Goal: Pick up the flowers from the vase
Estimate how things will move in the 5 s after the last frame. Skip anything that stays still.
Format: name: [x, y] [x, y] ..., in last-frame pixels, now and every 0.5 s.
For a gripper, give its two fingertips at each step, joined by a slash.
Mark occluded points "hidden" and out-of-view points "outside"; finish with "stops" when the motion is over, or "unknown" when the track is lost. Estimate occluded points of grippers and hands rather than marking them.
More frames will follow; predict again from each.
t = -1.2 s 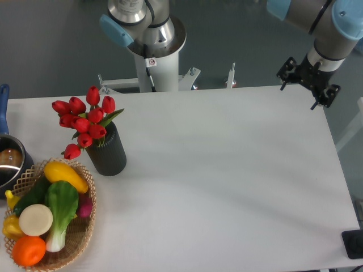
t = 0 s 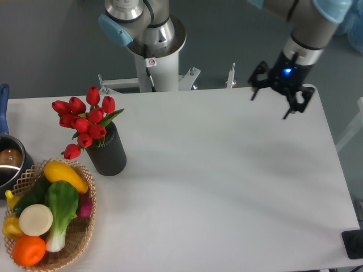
red tulip bouquet: [88, 124] [88, 124] [88, 124] [88, 124] [88, 124] [88, 124] [88, 125] [88, 125] [87, 120] [86, 115] [89, 109]
gripper: [284, 117]/[254, 101] [226, 122]/[199, 103] [184, 124]/[159, 102] [148, 131]/[127, 106] [126, 131]/[106, 104] [108, 129]/[96, 111] [104, 125]/[100, 119] [104, 124]/[101, 120] [104, 120]/[101, 115] [99, 112]/[95, 107] [100, 107]/[96, 103]

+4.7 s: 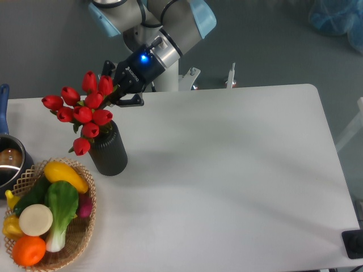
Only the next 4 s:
red tulip bouquet: [86, 113] [91, 107] [99, 97] [113, 90] [134, 83] [166, 102] [197, 121] [208, 146] [212, 165]
gripper: [99, 110]/[95, 105] [102, 104]/[98, 99] [108, 97]/[104, 93] [117, 89]/[113, 84] [136, 83]/[132, 79] [162, 87]/[159, 85] [201, 108]/[198, 107] [222, 132]/[217, 130] [220, 148]/[215, 145]

